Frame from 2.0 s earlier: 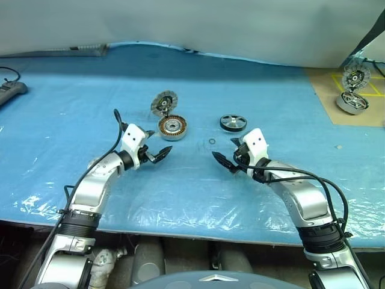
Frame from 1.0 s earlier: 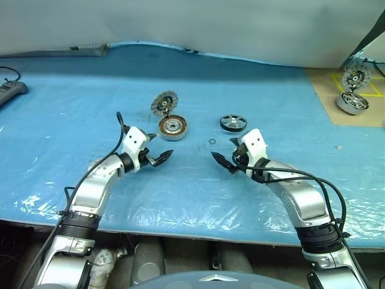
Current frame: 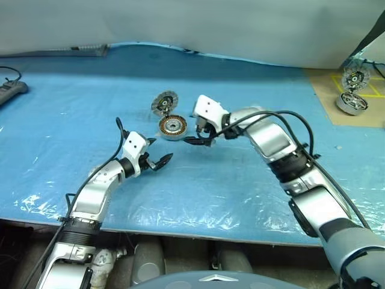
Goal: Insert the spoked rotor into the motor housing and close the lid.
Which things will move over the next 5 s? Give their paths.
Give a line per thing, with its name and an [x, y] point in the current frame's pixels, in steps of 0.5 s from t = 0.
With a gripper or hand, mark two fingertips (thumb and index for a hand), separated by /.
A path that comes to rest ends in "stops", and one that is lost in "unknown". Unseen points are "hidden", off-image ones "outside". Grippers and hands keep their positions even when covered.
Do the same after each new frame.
round motor housing: [173, 128] [173, 128] [173, 128] [174, 130] [189, 148] [196, 158] [194, 157] stops
round motor lid: [164, 103] [165, 103] [165, 103] [165, 108] [184, 123] [195, 131] [196, 130] [196, 129] [196, 129] [195, 129] [192, 129]
left gripper: [156, 139]/[173, 154] [156, 141]/[174, 156] [158, 141]/[175, 155] [157, 141]/[174, 155] [156, 141]/[174, 157] [159, 141]/[177, 157] [162, 142]/[180, 159] [164, 147]/[181, 167] stops
right gripper: [183, 140]/[192, 116] [168, 144]/[175, 122] [176, 143]/[178, 129] [178, 142]/[179, 131] [189, 159]/[194, 148] [190, 168]/[197, 153] [181, 166]/[192, 142] [189, 160]/[203, 133] [214, 153]/[229, 141] [208, 146]/[224, 139] [206, 147]/[218, 138]

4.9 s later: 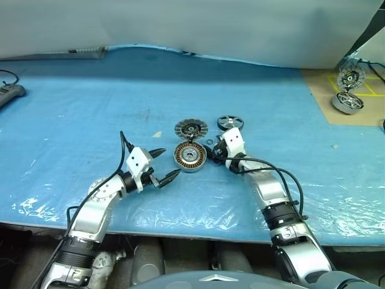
small black ring washer: [210, 141] [218, 151] [209, 146] [192, 151] [190, 154] [192, 155] stops
right gripper: [203, 145]/[217, 136] [215, 152]/[222, 148] [206, 148]/[211, 143] [190, 153]/[194, 148] [188, 155]/[191, 151] [186, 155]/[194, 144] [212, 143]/[214, 141] [218, 135]/[225, 126] [224, 126]/[235, 111] [225, 125]/[235, 108] [227, 125]/[233, 108]

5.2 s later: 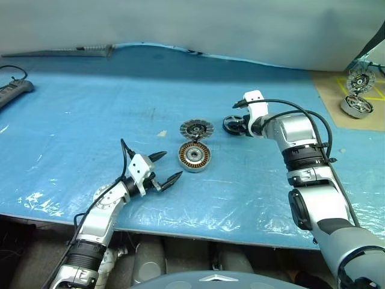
spoked rotor: [236, 125] [237, 127] [244, 128] [226, 138] [195, 151] [196, 151] [199, 151] [196, 152] stops
right gripper: [227, 125]/[232, 108] [230, 127]/[232, 111] [240, 128]/[241, 116] [224, 141]/[227, 129] [196, 156]/[196, 144] [196, 156]/[197, 144] [199, 157]/[201, 144] [196, 163]/[202, 139] [194, 156]/[197, 144] [196, 151]/[198, 148] [216, 140]/[217, 137]

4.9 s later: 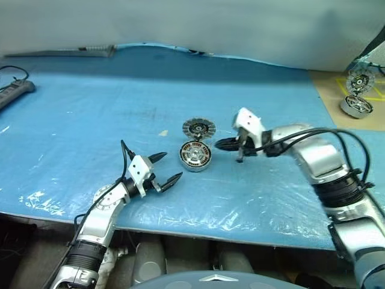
round motor lid: [199, 128] [195, 128] [194, 130] [193, 141] [192, 152] [191, 153] [194, 131] [195, 138] [194, 137] [197, 131] [196, 131]
right gripper: [215, 146]/[216, 143] [220, 116]/[221, 114] [196, 122]/[198, 119] [191, 136]/[193, 134] [190, 151]/[191, 148] [208, 153]/[221, 134] [209, 157]/[220, 136] [208, 156]/[219, 136] [214, 151]/[217, 146] [218, 151]/[219, 148] [214, 134]/[215, 132]
human hand: outside outside outside outside [357, 59]/[351, 42] [194, 169]/[170, 143] [192, 129]/[179, 128] [213, 114]/[210, 117] [205, 138]/[196, 132] [233, 106]/[227, 118] [372, 228]/[369, 219]

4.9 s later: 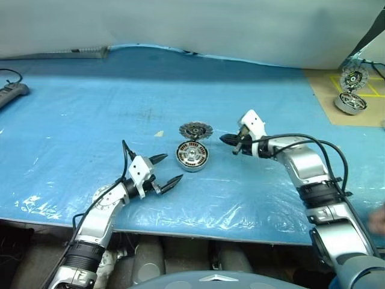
round motor lid: [196, 131] [197, 132] [194, 152] [193, 152] [193, 154] [192, 154] [194, 155] [192, 154] [191, 153] [192, 150] [191, 150]
right gripper: [220, 138]/[221, 137] [191, 117]/[192, 116] [186, 143]/[188, 141] [185, 149]/[186, 146] [187, 149]/[200, 135] [179, 160]/[192, 140] [183, 158]/[193, 141] [181, 158]/[192, 141] [180, 157]/[190, 140] [180, 154]/[191, 138] [180, 153]/[190, 138]

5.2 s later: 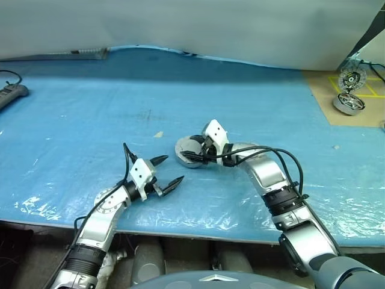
left gripper: [168, 156]/[184, 176] [168, 157]/[184, 177] [168, 159]/[184, 179] [168, 161]/[184, 181] [169, 146]/[179, 159] [170, 131]/[172, 134] [179, 141]/[181, 143] [181, 143]/[183, 145] stops
right gripper: [180, 152]/[189, 137] [181, 153]/[190, 137] [183, 155]/[191, 138] [181, 154]/[190, 137] [182, 154]/[190, 137] [182, 154]/[190, 137] [182, 154]/[190, 137] [182, 154]/[190, 138] [186, 153]/[193, 140] [193, 151]/[198, 144] [199, 149]/[201, 147]

